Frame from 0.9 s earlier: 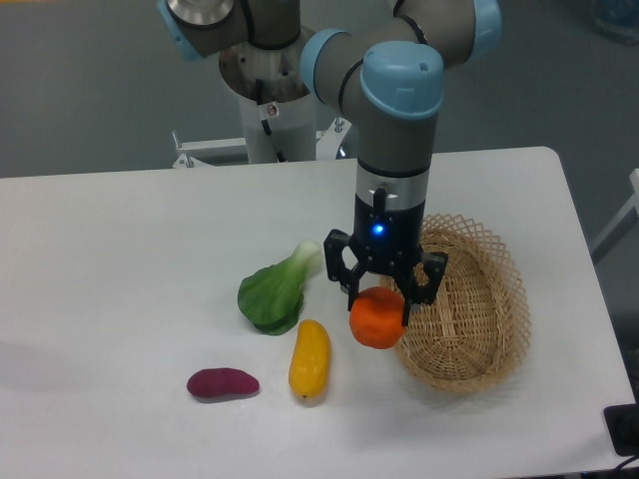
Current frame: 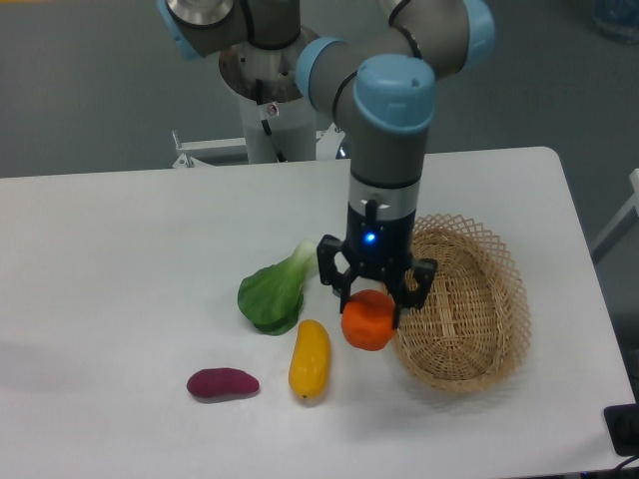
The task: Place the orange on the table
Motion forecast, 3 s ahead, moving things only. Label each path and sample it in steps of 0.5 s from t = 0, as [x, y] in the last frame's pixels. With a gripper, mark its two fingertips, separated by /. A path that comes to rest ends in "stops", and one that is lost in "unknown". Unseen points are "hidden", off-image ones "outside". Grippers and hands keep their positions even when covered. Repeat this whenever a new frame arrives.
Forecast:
orange: [368, 320] [312, 334] [219, 320] [181, 311] [168, 312] stops
gripper: [388, 321]/[351, 311] [336, 340]/[303, 330] [233, 325]/[204, 313] [192, 313]/[168, 298] [176, 314]/[156, 295] [177, 319]/[156, 300] [180, 326]/[145, 293]

